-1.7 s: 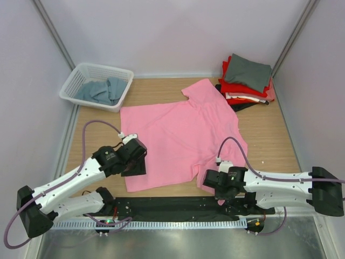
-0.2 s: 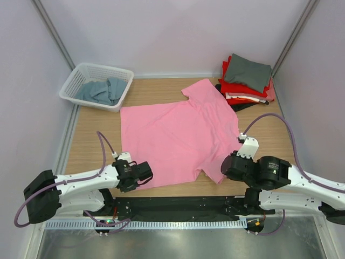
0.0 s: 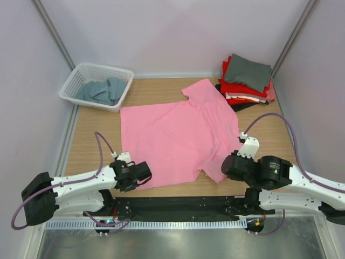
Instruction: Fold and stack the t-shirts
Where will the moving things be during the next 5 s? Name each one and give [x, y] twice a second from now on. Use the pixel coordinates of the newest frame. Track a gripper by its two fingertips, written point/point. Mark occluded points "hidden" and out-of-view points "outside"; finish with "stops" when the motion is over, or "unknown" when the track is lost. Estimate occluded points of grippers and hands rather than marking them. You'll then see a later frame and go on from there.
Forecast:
pink t-shirt: [181, 135] [181, 134] [182, 130] [184, 128] [184, 127] [184, 127] [184, 127] [184, 127] [184, 127] [184, 127] [185, 131]
robot's left gripper: [129, 186]/[129, 186] [134, 174]/[134, 173] [124, 159]/[125, 159] [122, 151]/[122, 151] [122, 150]/[122, 150] [121, 147]/[125, 145] [116, 152]/[131, 145] [121, 170]/[132, 162] [124, 166]/[130, 161] [123, 160]/[123, 160] [122, 162]/[122, 161]
robot's right gripper: [227, 169]/[228, 169] [225, 157]/[225, 157] [236, 141]/[237, 141] [232, 127]/[232, 127] [225, 114]/[226, 114] [218, 113]/[220, 112] [223, 120]/[243, 123] [230, 146]/[243, 159] [236, 147]/[243, 155] [245, 151]/[245, 151] [249, 156]/[249, 156]

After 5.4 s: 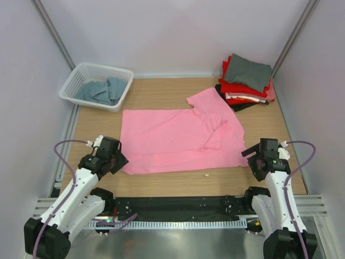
robot's left gripper: [121, 166]/[126, 161] [115, 144]/[130, 138] [114, 148]/[128, 143] [113, 148]/[128, 143] [113, 147]/[127, 143] [113, 147]/[127, 143] [113, 147]/[128, 143] [114, 148]/[128, 143] [115, 149]/[129, 145] [129, 113]/[140, 109] [133, 108]/[143, 105]
robot's right gripper: [244, 156]/[254, 172] [235, 145]/[241, 153] [218, 143]/[224, 148] [218, 143]/[219, 143] [206, 131]/[207, 131] [197, 98]/[206, 101] [197, 87]/[211, 90] [202, 89]/[211, 91] [207, 96]/[207, 96] [219, 92]/[219, 92] [238, 101]/[238, 101]

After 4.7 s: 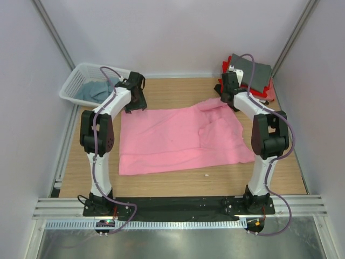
pink t-shirt: [186, 138] [187, 140] [187, 140] [187, 140] [186, 137] [185, 137] [186, 141] [187, 145] stops
robot's left gripper: [132, 112]/[142, 109] [131, 106]/[141, 104] [132, 111]/[139, 109] [134, 110]/[135, 110] [128, 105]/[128, 105] [122, 111]/[122, 111] [121, 116]/[121, 116] [120, 126]/[120, 126] [121, 132]/[121, 131] [110, 148]/[121, 147] [125, 140]/[133, 138]
robot's right gripper: [229, 99]/[229, 99] [241, 100]/[241, 100] [240, 101]/[240, 101] [235, 101]/[235, 101] [216, 84]/[217, 84] [219, 92]/[219, 92] [227, 104]/[227, 104] [234, 117]/[234, 117] [237, 127]/[237, 127] [236, 140]/[253, 147] [222, 143]/[237, 149]

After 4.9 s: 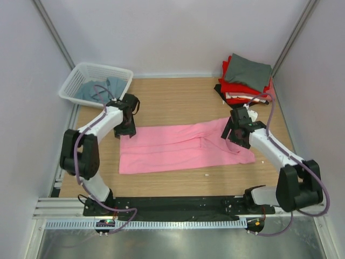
pink t-shirt: [187, 146] [181, 142] [169, 138] [166, 140] [171, 139] [174, 138] stops
robot's left gripper: [120, 138]/[129, 137] [129, 141]/[136, 139] [138, 171]/[146, 168] [156, 188]/[165, 185] [166, 188]/[176, 185] [150, 175]/[162, 172] [139, 170]/[155, 167] [136, 177]/[149, 173] [135, 187]/[147, 183] [138, 187]/[148, 183] [144, 186]/[145, 186]
robot's right gripper: [226, 138]/[241, 145] [213, 132]/[227, 136] [178, 103]/[191, 104] [164, 93]/[176, 96] [164, 89]/[175, 92] [174, 87]/[186, 91] [176, 84]/[190, 87] [196, 131]/[211, 136] [197, 181]/[206, 184] [193, 185]/[198, 187] [197, 186]/[197, 186]

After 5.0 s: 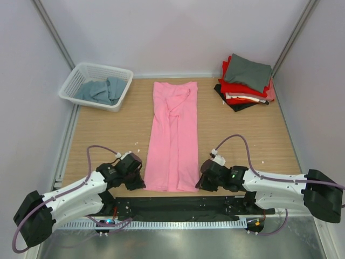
pink t-shirt: [174, 138] [176, 137] [177, 124] [177, 119] [177, 116] [177, 116] [177, 116] [177, 116] [177, 116] [178, 118] [179, 127]
robot's left gripper: [144, 186]/[145, 186] [153, 178]/[153, 178] [152, 151]/[152, 151] [154, 127]/[154, 127] [156, 117]/[157, 117] [144, 107]/[151, 104] [147, 138]/[154, 136] [150, 148]/[156, 145] [151, 149]/[157, 146] [157, 147]/[157, 147] [158, 159]/[158, 159]
robot's right gripper: [197, 186]/[197, 186] [202, 182]/[202, 182] [202, 145]/[203, 146] [201, 127]/[202, 127] [200, 119]/[201, 119] [200, 100]/[212, 103] [201, 136]/[211, 139] [198, 144]/[208, 148] [198, 145]/[205, 147] [200, 147]/[200, 147] [208, 156]/[208, 156]

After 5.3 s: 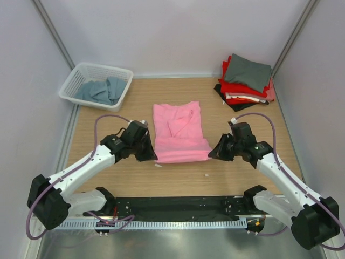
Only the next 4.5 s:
pink t-shirt: [180, 133] [179, 124] [178, 116] [178, 116] [176, 118] [173, 121] [175, 119] [189, 105] [210, 73] [224, 59]
robot's left gripper: [156, 158]/[156, 158] [155, 135]/[156, 135] [146, 107]/[156, 101] [150, 112]/[161, 108] [148, 123]/[157, 120] [148, 123]/[157, 121] [133, 128]/[145, 126] [127, 151]/[139, 149] stops
robot's right gripper: [210, 155]/[210, 155] [207, 132]/[207, 132] [195, 95]/[208, 101] [193, 103]/[207, 109] [187, 104]/[195, 108] [183, 112]/[184, 113] [188, 107]/[188, 107] [195, 87]/[195, 87] [210, 58]/[211, 58] [226, 44]/[227, 44]

